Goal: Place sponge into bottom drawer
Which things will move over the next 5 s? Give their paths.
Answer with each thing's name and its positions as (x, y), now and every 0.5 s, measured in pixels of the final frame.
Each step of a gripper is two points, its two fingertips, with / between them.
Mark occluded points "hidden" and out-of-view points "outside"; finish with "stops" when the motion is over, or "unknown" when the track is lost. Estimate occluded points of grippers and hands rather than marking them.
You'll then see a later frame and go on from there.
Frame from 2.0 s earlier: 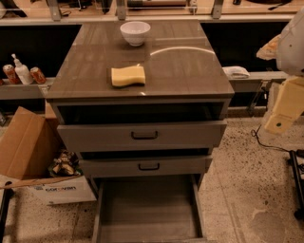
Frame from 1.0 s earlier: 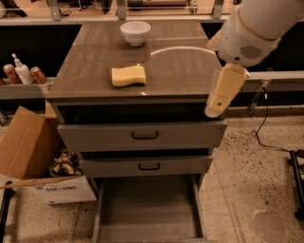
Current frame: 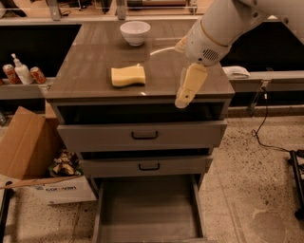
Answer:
yellow sponge: (128, 76) (128, 76) (128, 76) (128, 76) (128, 76) (128, 76) (128, 76) (126, 77) (123, 77) (130, 89) (137, 100)
robot gripper: (180, 105)/(175, 49) (169, 98)/(165, 49) (159, 94)/(158, 51) (150, 90)/(152, 49) (142, 89)/(145, 51) (136, 91)/(138, 54) (129, 92)/(132, 57) (124, 86)/(124, 66) (121, 84)/(119, 69) (127, 96)/(126, 80) (134, 108)/(133, 91)

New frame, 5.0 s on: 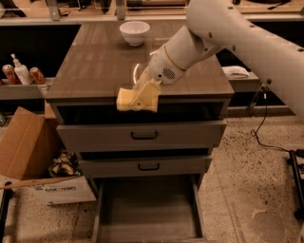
yellow sponge: (137, 100) (136, 114) (136, 135) (138, 160) (139, 185) (152, 197) (167, 210) (172, 213) (173, 210) (173, 206) (172, 202)
robot gripper: (134, 108)/(133, 91) (133, 123)/(130, 105) (133, 144)/(131, 126) (134, 168)/(133, 151) (134, 192)/(134, 176) (147, 204)/(148, 188) (162, 216)/(164, 201) (168, 218)/(170, 205) (169, 215)/(171, 202) (169, 210)/(171, 198) (168, 206)/(170, 195)

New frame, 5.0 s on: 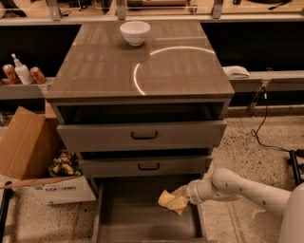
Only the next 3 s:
yellow sponge: (172, 202) (170, 200) (168, 198) (167, 198) (165, 200) (163, 205) (161, 209)
robot gripper: (168, 206)/(170, 195) (166, 204)/(168, 193) (164, 201)/(165, 192) (164, 201)/(165, 191) (167, 205)/(170, 193) (173, 211)/(176, 195) (179, 217)/(183, 197)

